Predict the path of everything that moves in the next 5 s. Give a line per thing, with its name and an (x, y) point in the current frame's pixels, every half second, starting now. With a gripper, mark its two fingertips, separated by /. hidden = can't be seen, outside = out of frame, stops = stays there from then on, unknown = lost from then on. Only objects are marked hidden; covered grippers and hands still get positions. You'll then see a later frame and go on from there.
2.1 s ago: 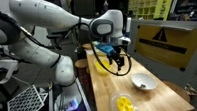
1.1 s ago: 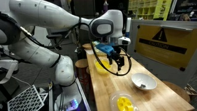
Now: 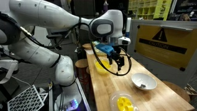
gripper: (119, 70)/(111, 65) (120, 68)/(114, 63) (118, 58)/(113, 55) (115, 52)/(109, 51) (113, 52)/(105, 51) (112, 54)/(103, 54) (111, 54)/(102, 53) (112, 50)/(104, 49) (112, 43)/(104, 42) (112, 38)/(106, 35) (117, 38)/(111, 34)

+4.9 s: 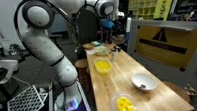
gripper: (117, 37)/(110, 34) (121, 39)/(115, 36) (119, 42)/(113, 39) (118, 46)/(112, 44) (119, 47)/(112, 45) (118, 45)/(111, 43) (117, 42)/(109, 41) (117, 41)/(110, 41) (120, 40)/(114, 39) (119, 42)/(114, 40) (120, 45)/(116, 42)

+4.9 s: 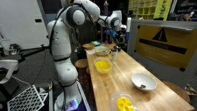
gripper: (120, 45)/(115, 42) (120, 48)/(116, 45) (118, 50)/(113, 48) (116, 50)/(111, 48) (116, 49)/(110, 47) (117, 48)/(111, 47) (116, 48)/(109, 47) (114, 47)/(108, 46) (115, 46)/(109, 44) (116, 45)/(110, 43) (117, 47)/(112, 45)

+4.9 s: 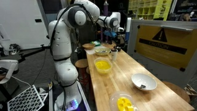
gripper: (117, 47)/(111, 45) (118, 48)/(112, 46) (119, 49)/(114, 46) (119, 50)/(114, 48) (118, 51)/(113, 48) (119, 49)/(114, 46) (119, 48)/(114, 46) (119, 49)/(114, 47) (117, 49)/(113, 47) stops

